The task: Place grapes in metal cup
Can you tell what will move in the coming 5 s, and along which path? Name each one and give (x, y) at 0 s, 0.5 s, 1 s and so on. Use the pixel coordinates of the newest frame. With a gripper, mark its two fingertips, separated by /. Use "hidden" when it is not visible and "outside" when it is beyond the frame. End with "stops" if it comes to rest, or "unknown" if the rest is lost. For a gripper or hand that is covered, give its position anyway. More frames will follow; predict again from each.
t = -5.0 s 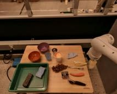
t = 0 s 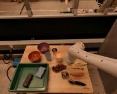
robot's right gripper: (67, 71)/(64, 59) (66, 72)/(63, 60) (65, 72)/(62, 61) (65, 73)/(61, 62) (64, 73)/(60, 62) (64, 73)/(59, 62) (62, 73)/(57, 62) (60, 73)/(55, 63) (58, 73)/(54, 63) (57, 70)/(56, 66) (58, 66)/(57, 65)

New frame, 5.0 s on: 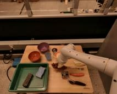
bunch of dark red grapes: (59, 67) (58, 65) (58, 63) (58, 61) (57, 59) (57, 57) (57, 55) (56, 54) (56, 52) (56, 50) (55, 48)
white container with orange end: (58, 57) (58, 58) (58, 60) (58, 61) (58, 63) (58, 64) (58, 65) (58, 67) (58, 68) (57, 70) (57, 71)
robot's right gripper: (58, 66)/(57, 65) (59, 63)/(58, 62) (59, 59)/(59, 58) (60, 56)/(60, 54) (59, 52)/(59, 51) (58, 50)/(58, 49) (58, 49)/(57, 48) (57, 47)/(57, 46) stops

